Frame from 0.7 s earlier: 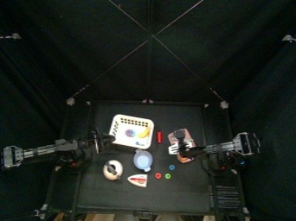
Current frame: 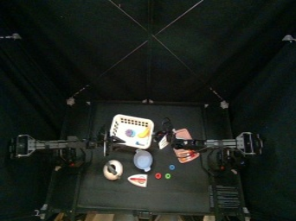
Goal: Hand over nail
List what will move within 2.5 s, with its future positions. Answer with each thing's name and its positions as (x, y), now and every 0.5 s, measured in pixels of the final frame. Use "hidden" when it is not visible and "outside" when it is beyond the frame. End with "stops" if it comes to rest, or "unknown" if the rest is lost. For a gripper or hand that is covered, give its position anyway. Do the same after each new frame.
small toy nail: (155, 138) (145, 137) (140, 137) (138, 138) stops
robot's left gripper: (123, 145) (129, 144) (137, 142) stops
robot's right gripper: (154, 135) (146, 135) (142, 136) (139, 138) stops

